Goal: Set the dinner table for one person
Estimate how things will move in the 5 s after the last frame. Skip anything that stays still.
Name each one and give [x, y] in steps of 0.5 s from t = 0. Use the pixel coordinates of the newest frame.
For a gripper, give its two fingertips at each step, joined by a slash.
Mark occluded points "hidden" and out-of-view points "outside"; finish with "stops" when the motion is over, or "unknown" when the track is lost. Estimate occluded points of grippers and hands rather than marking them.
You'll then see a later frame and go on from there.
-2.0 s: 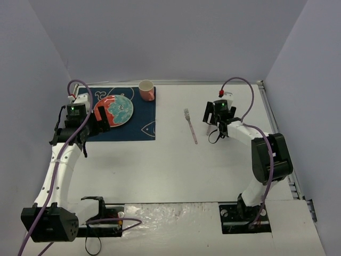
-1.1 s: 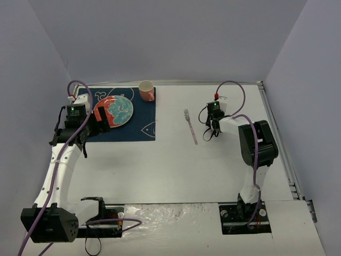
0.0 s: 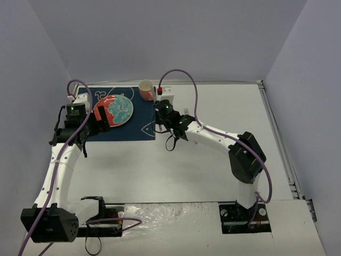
pink-handled knife: [157, 111] [143, 117] [142, 121] stops
left gripper: [78, 108]/[101, 107] [77, 108]/[100, 107] [77, 109]/[100, 107] [77, 109]/[100, 107] [77, 109]/[100, 108] [78, 110]/[100, 108] [78, 110]/[100, 108] [94, 110]/[117, 109] [122, 111]/[144, 111] [158, 107]/[179, 107] [172, 111]/[193, 112]
right gripper: [156, 115]/[160, 115] [142, 121]/[145, 121] [141, 124]/[145, 124] [142, 123]/[146, 123] [142, 124]/[145, 124] [141, 124]/[145, 124] [143, 120]/[157, 120] [163, 121]/[183, 122] [193, 126]/[217, 128] [206, 137]/[233, 142] [211, 143]/[236, 147]

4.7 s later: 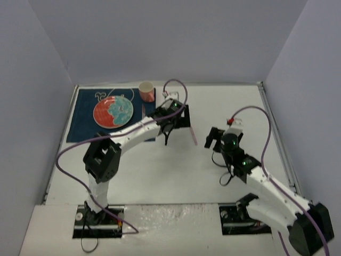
pink-handled fork: [190, 125] [190, 125] hidden hidden hidden hidden [85, 117] [83, 118] [84, 119] stops
left gripper: [165, 106]/[187, 106] [175, 114]/[196, 116] [183, 120]/[195, 121] [180, 120]/[183, 121] [137, 110]/[141, 111] [99, 109]/[102, 109] [83, 114]/[87, 115] [81, 115]/[85, 116] stops
right gripper: [208, 140]/[234, 145] [212, 144]/[237, 148] [214, 146]/[239, 150] [214, 146]/[239, 150] [214, 146]/[239, 150] [213, 146]/[239, 150] [211, 146]/[237, 149] [209, 147]/[235, 147] stops

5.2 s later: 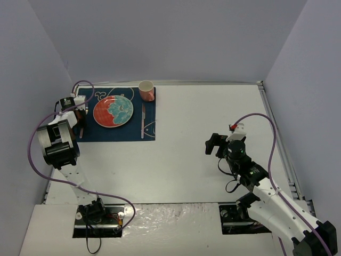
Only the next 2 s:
left gripper: [82, 118]/[86, 118] [81, 118]/[86, 118] [65, 103]/[81, 103] [48, 96]/[72, 93] [53, 125]/[84, 123]
right gripper: [208, 147]/[233, 147] [208, 147]/[233, 147] [210, 145]/[236, 147] [218, 137]/[245, 138] [231, 129]/[259, 126]

